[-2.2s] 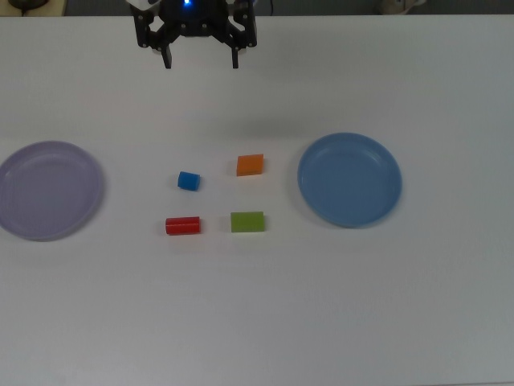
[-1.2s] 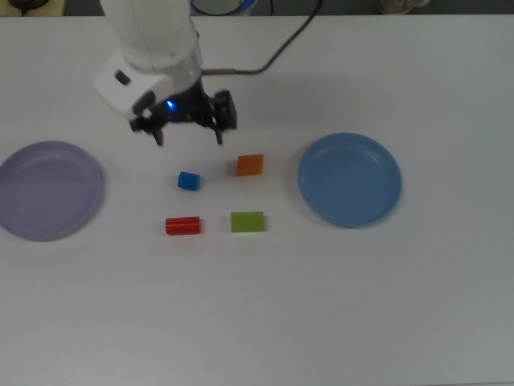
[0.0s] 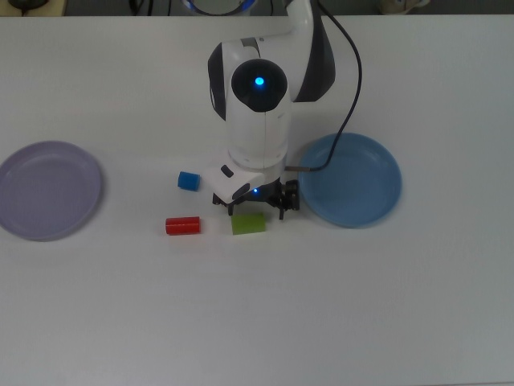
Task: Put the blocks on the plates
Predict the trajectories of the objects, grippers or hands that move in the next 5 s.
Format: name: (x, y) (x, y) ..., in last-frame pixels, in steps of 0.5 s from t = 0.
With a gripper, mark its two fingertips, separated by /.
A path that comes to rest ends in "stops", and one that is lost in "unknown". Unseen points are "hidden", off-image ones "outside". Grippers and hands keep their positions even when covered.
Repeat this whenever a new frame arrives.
green rectangular block: (248, 224) (247, 225) (246, 226) (282, 204) (338, 171) (343, 183) stops
gripper: (234, 212)/(279, 216) (227, 221)/(270, 226) (229, 224)/(263, 228) (233, 216)/(270, 219) (323, 169)/(357, 165) (327, 188)/(363, 183) (289, 197)/(335, 195) (245, 138)/(299, 144) (221, 140)/(269, 140) (216, 156)/(260, 148) (223, 171)/(265, 163)

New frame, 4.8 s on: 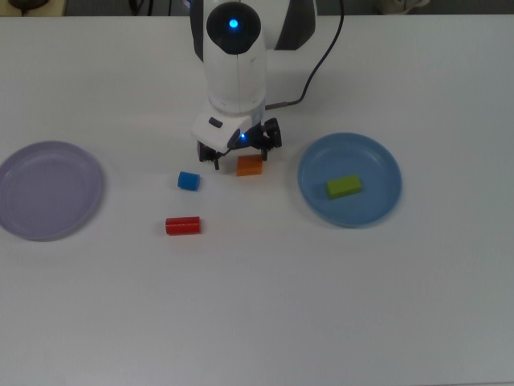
orange block: (249, 165) (244, 167) (249, 162) (246, 160) (251, 159) (287, 148) (343, 149) (353, 159) (349, 160) stops
red cylinder block: (183, 226) (183, 226) (183, 226) (183, 226) (183, 226) (183, 226) (183, 226) (183, 226) (183, 226) (183, 226) (194, 234)
gripper: (219, 166)/(262, 158) (229, 172)/(262, 166) (224, 171)/(267, 164) (231, 172)/(267, 165) (243, 170)/(259, 167) (269, 159)/(285, 155) (339, 157)/(354, 153) (347, 166)/(363, 161) (277, 183)/(319, 178) (174, 197)/(222, 194) (167, 230)/(212, 228)

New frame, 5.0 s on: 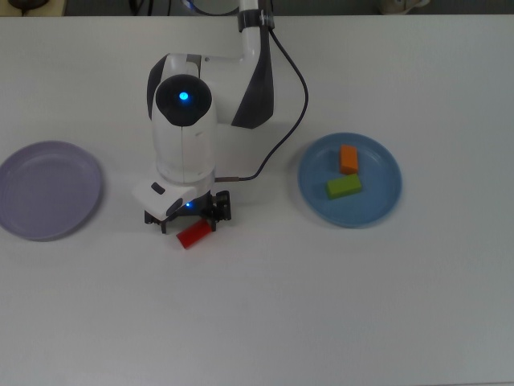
red cylinder block: (194, 234) (182, 244) (177, 247) (176, 245) (171, 251) (162, 245) (162, 250) (150, 244) (99, 218) (59, 196) (56, 196)
gripper: (167, 230)/(212, 228) (176, 235)/(200, 234) (175, 235)/(202, 235) (180, 230)/(216, 240) (161, 226)/(193, 243) (157, 221)/(191, 247) (158, 229)/(182, 252) (155, 248)/(171, 265) (107, 227)/(119, 238) (35, 187)/(48, 196) (50, 198)/(65, 206)

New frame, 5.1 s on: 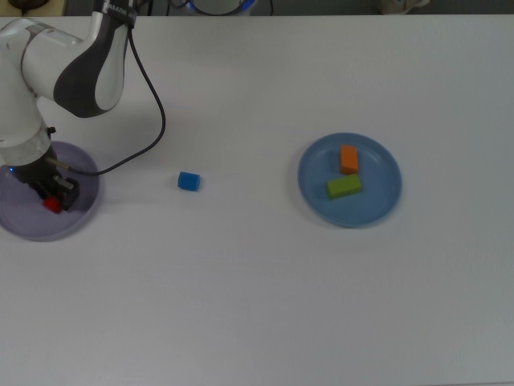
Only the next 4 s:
blue cube block: (189, 181) (189, 181) (189, 181) (189, 181) (150, 174) (75, 160) (63, 160) (64, 165) (62, 166)
gripper: (48, 197)/(67, 206) (69, 162)/(116, 169) (161, 171)/(205, 178) (170, 180)/(201, 185) (161, 182)/(180, 184) (66, 162)/(86, 165) (48, 162)/(70, 166) (47, 162)/(94, 171) (120, 121)/(175, 131)

